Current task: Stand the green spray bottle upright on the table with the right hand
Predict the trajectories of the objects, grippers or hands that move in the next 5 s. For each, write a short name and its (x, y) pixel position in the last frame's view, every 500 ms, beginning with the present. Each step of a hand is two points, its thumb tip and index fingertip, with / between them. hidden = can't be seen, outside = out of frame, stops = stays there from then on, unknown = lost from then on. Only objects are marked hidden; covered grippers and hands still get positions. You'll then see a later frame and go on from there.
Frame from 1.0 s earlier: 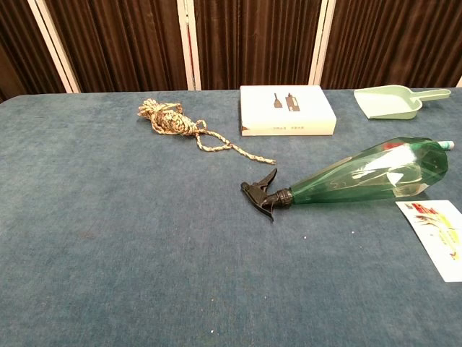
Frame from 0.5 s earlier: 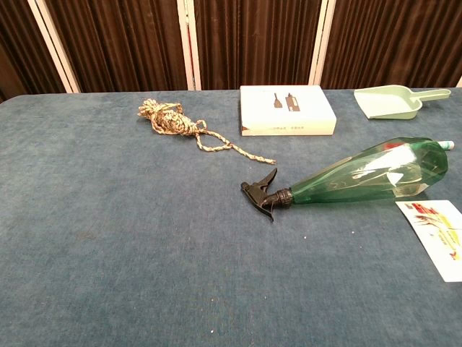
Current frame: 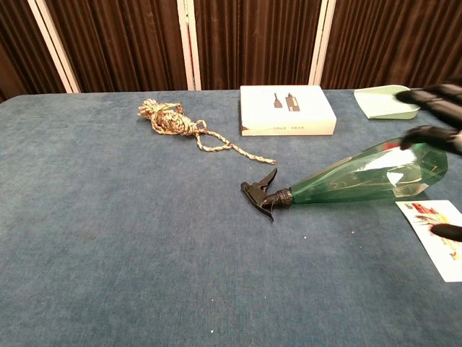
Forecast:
green spray bottle: (362, 179) (362, 179) (362, 179) (363, 179) (364, 177) (346, 159) (306, 125) (307, 93) (314, 107) (320, 122) (321, 130)
right robot hand: (431, 229)/(402, 147) (361, 223)/(334, 160) (351, 209)/(328, 159) (347, 207)/(325, 164) (333, 206)/(315, 171) (321, 186)/(308, 149) (292, 155)/(291, 100) (295, 96)/(307, 53) (313, 86)/(321, 61) (316, 108)/(317, 85) (316, 123)/(317, 94)

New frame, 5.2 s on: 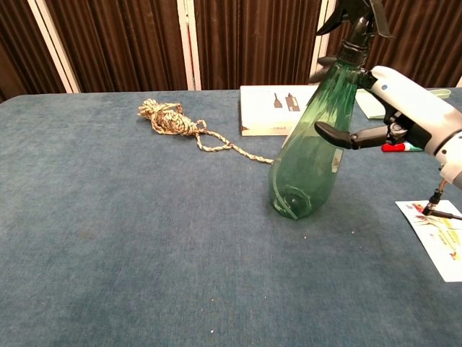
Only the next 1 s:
green spray bottle: (320, 131) (324, 131) (302, 126)
right robot hand: (315, 125)/(318, 93) (320, 135)/(322, 87) (324, 155)/(326, 58)

